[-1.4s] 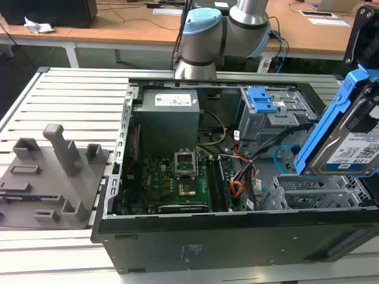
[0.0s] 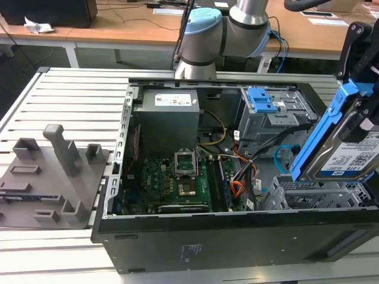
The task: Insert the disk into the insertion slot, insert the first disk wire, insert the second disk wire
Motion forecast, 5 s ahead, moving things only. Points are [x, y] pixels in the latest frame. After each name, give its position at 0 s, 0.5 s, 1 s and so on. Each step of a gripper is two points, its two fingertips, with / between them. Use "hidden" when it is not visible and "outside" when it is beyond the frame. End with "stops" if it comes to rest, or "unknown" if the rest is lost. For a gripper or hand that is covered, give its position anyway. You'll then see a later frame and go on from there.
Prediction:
hard disk in blue caddy: [352, 133] [349, 133] [346, 133] [343, 133] [340, 133] [337, 137] [335, 141] [332, 145] [331, 149] [329, 152] [327, 155]
gripper: [334, 122]/[345, 138] [331, 127]/[341, 143] [327, 125]/[337, 141] [322, 119]/[331, 133] [319, 123]/[328, 137] [317, 127]/[325, 142] [316, 130]/[325, 145] [316, 134]/[324, 148] [314, 137]/[322, 151] [312, 140]/[321, 154] [311, 142]/[319, 157]

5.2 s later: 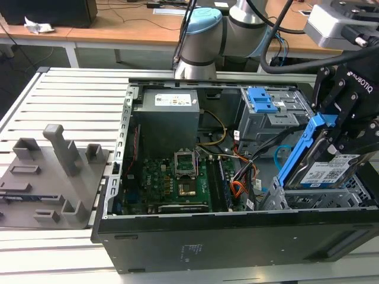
hard disk in blue caddy: [326, 156] [325, 159] [323, 162] [321, 165] [319, 168] [318, 169] [313, 179] [308, 188] [304, 193] stops
gripper: [310, 143]/[318, 158] [308, 146]/[316, 160] [306, 149]/[314, 163] [304, 152]/[311, 166] [302, 156]/[309, 170] [301, 156]/[308, 171] [301, 155]/[310, 172] [304, 162]/[305, 165] [305, 163]/[305, 164] [305, 163]/[305, 164] [311, 165]/[311, 166]

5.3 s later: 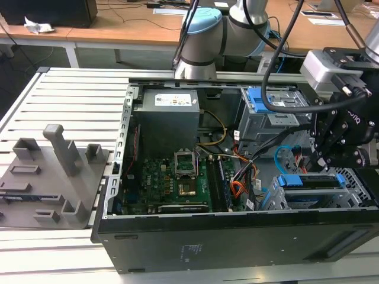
gripper: [310, 168]/[310, 168] [310, 171]/[310, 171] [310, 171]/[310, 171] [310, 171]/[310, 171] [309, 169]/[311, 173] [310, 166]/[316, 176] [325, 165]/[331, 175] [322, 155]/[328, 165] [316, 144]/[321, 153] [309, 141]/[314, 149] [305, 145]/[310, 154]

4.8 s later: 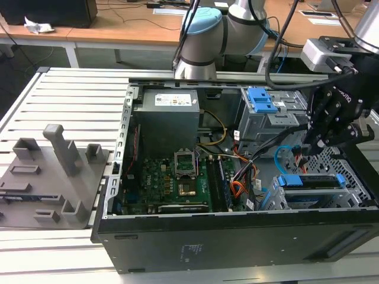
red and orange power wire: [303, 160] [302, 160] [302, 160] [303, 161] [305, 163] [307, 165] [309, 167] [310, 169] stops
gripper: [306, 144]/[311, 152] [305, 146]/[310, 155] [306, 147]/[309, 154] [307, 149]/[308, 152] [308, 152]/[310, 155] [313, 161]/[315, 164] [318, 168]/[320, 171] [320, 170]/[322, 173] stops

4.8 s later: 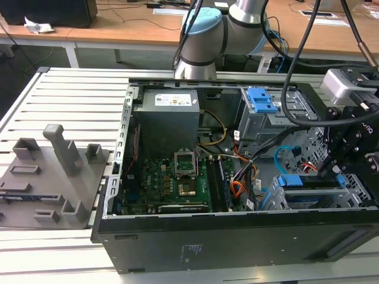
gripper: [322, 171]/[324, 175] [323, 172]/[324, 175] [321, 173]/[323, 177] [320, 172]/[324, 179] [326, 163]/[330, 170] [336, 156]/[336, 156] [331, 156]/[332, 156] [324, 156]/[324, 156] [324, 156]/[324, 156] [323, 156]/[324, 156] [320, 150]/[326, 160]

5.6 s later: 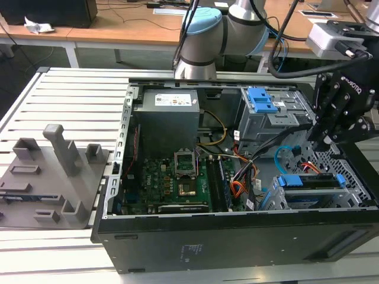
blue SATA data wire: [284, 156] [284, 156] [284, 156] [285, 156] [286, 156] [290, 159] [294, 162] stops
gripper: [309, 140]/[315, 149] [291, 144]/[296, 153] [290, 146]/[295, 155] [292, 149]/[294, 152] [293, 151]/[294, 153] [300, 165]/[302, 168] [307, 169]/[309, 172] [310, 171]/[312, 174] stops

